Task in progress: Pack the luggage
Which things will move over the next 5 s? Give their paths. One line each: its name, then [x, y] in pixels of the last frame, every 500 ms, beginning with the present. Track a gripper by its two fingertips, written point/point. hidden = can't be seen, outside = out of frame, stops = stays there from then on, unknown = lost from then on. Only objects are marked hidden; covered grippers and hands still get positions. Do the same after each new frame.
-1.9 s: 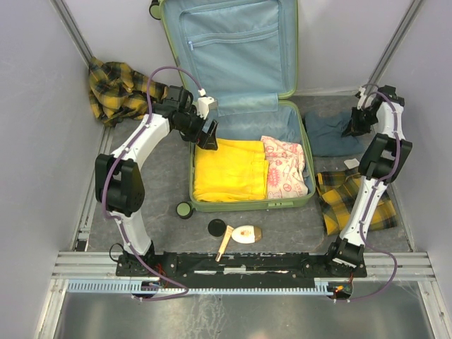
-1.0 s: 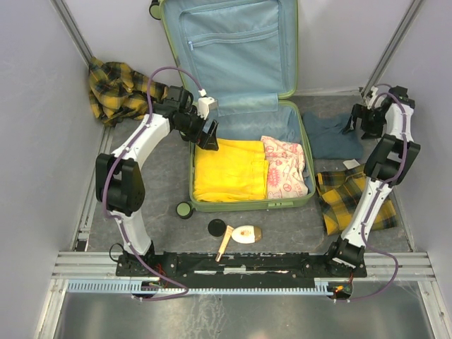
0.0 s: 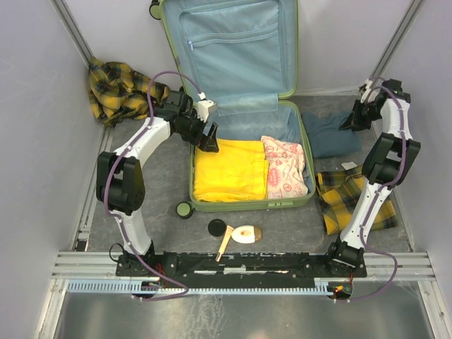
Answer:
dark blue folded garment: [330, 136] [342, 117] [328, 95] [271, 100] [267, 126] [266, 133] stops
robot's left gripper: [205, 140]/[218, 150] [199, 137]/[213, 145] [200, 137]/[214, 145] [196, 135]/[210, 144] [192, 135]/[206, 143] [192, 135]/[206, 143] [191, 135]/[205, 143] [191, 138]/[206, 146] [191, 140]/[205, 148] stops
robot's right gripper: [343, 130]/[343, 130] [354, 107]/[354, 107] [346, 79]/[346, 79] [281, 89]/[281, 89] [281, 128]/[281, 128] [275, 126]/[288, 127] [326, 126]/[345, 126] [343, 187]/[360, 188] [344, 168]/[367, 180] [339, 178]/[352, 185] [346, 178]/[346, 178]

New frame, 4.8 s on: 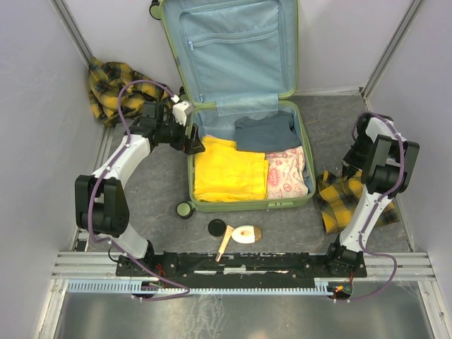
folded yellow plaid garment: [355, 200] [355, 189] [348, 160] [314, 144] [291, 143] [267, 147] [264, 146] [263, 145] stops
robot's left gripper: [189, 141]/[204, 149] [189, 140]/[204, 148] [189, 140]/[204, 148] [189, 140]/[204, 149] [184, 141]/[200, 150] [177, 146]/[194, 154] [171, 156]/[188, 168] [170, 187]/[177, 207] [192, 205]/[187, 229] [218, 221]/[208, 244] [220, 220]/[212, 243]
robot's right gripper: [345, 181]/[345, 181] [352, 165]/[352, 165] [352, 139]/[352, 139] [312, 126]/[312, 126] [271, 131]/[271, 131] [244, 142]/[244, 142] [228, 146]/[242, 138] [232, 131]/[247, 117] [265, 170]/[275, 153] [277, 189]/[286, 168] [285, 204]/[293, 182]

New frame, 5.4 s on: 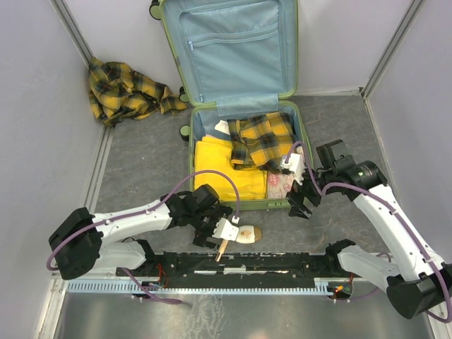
round jar with black lid: hidden hidden hidden hidden [200, 177] [200, 174] [206, 160] [214, 139] hidden [210, 127] [209, 128]
white bottle with tan cap: [246, 234] [246, 234] [246, 234] [246, 234] [246, 234] [249, 234] [255, 221] [257, 181] [249, 137] [234, 122] [223, 129]
robot's left gripper: [222, 219]/[214, 243] [221, 220]/[213, 241] [218, 219]/[211, 236] [211, 199]/[211, 219] [192, 170]/[201, 185] [192, 168]/[201, 183] [198, 160]/[208, 173] [205, 123]/[216, 132] [205, 122]/[217, 131] [187, 117]/[205, 125] [170, 137]/[188, 149]
robot's right gripper: [288, 213]/[294, 190] [291, 221]/[295, 198] [285, 227]/[287, 204] [260, 240]/[256, 219] [247, 244]/[243, 222] [243, 242]/[240, 225] [244, 233]/[242, 216] [246, 177]/[252, 162] [239, 134]/[249, 124] [226, 118]/[237, 110] [212, 125]/[223, 117]

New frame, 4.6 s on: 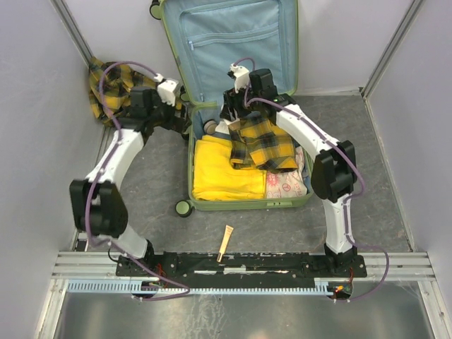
white bottle with tan cap: [231, 119] [220, 133] [217, 135] [218, 140] stops
slim beige cosmetic tube: [225, 243] [225, 243] [225, 243] [225, 243] [225, 243] [225, 243] hidden hidden [223, 138] [221, 137] [219, 136]
robot's left gripper: [173, 114]/[192, 122] [174, 150]/[189, 165] [198, 195]/[196, 220] [225, 211]/[210, 230] [221, 210]/[205, 229] [233, 237]/[213, 248] [229, 239]/[215, 245] [236, 236]/[234, 238] [237, 155]/[237, 157] [222, 130]/[224, 131] [205, 102]/[215, 111]
robot's right gripper: [222, 115]/[232, 108] [211, 131]/[221, 123] [210, 127]/[225, 114] [234, 115]/[251, 100] [247, 129]/[263, 116] [259, 120]/[276, 109] [273, 118]/[291, 108] [275, 117]/[293, 109] [281, 116]/[300, 110] [287, 118]/[305, 114] [293, 120]/[310, 119]

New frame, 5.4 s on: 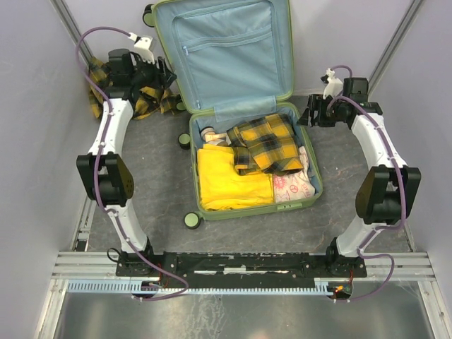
green hard-shell suitcase: [240, 111] [240, 110] [241, 109] [243, 107] [250, 125] [254, 141] [254, 145] stops
robot's left gripper: [165, 72]/[177, 76] [176, 62]/[177, 62] [178, 58]/[179, 58] [180, 71]/[181, 72] [183, 108]/[184, 110] [189, 140]/[189, 141] [190, 184]/[184, 200] [179, 205]/[171, 224] [182, 191]/[180, 213] [176, 128]/[190, 143] [157, 70]/[176, 73]
robot's right gripper: [298, 123]/[311, 123] [303, 140]/[310, 140] [304, 142]/[304, 142] [299, 132]/[302, 133] [317, 121]/[324, 125] [315, 131]/[321, 134] [320, 136]/[327, 139] [344, 161]/[349, 165] [329, 195]/[331, 198] [307, 199]/[308, 201] [308, 198]/[309, 200]

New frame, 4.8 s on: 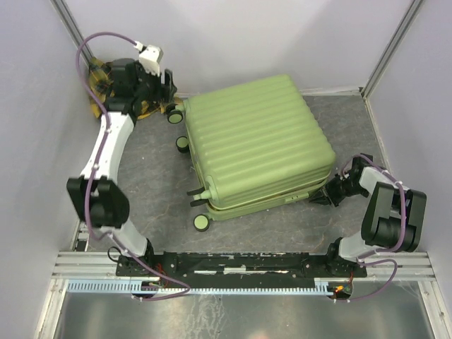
green hard-shell suitcase: [254, 145] [253, 144] [246, 143] [245, 143] [265, 131] [268, 128] stops
robot's left gripper: [158, 83]/[177, 89] [169, 82]/[184, 84] [176, 107]/[187, 112] [183, 134]/[193, 139] [200, 134]/[210, 138] [184, 139]/[198, 149] [191, 175]/[199, 189] [203, 168]/[209, 183] [209, 165]/[212, 174] [210, 172]/[210, 172] [213, 181]/[213, 181]
robot's right gripper: [308, 199]/[309, 201] [306, 195]/[307, 197] [307, 175]/[308, 177] [304, 131]/[305, 133] [306, 103]/[308, 105] [326, 102]/[338, 108] [332, 136]/[351, 137] [322, 163]/[343, 161] [324, 169]/[344, 163] [325, 167]/[338, 164] [326, 164]/[338, 162]

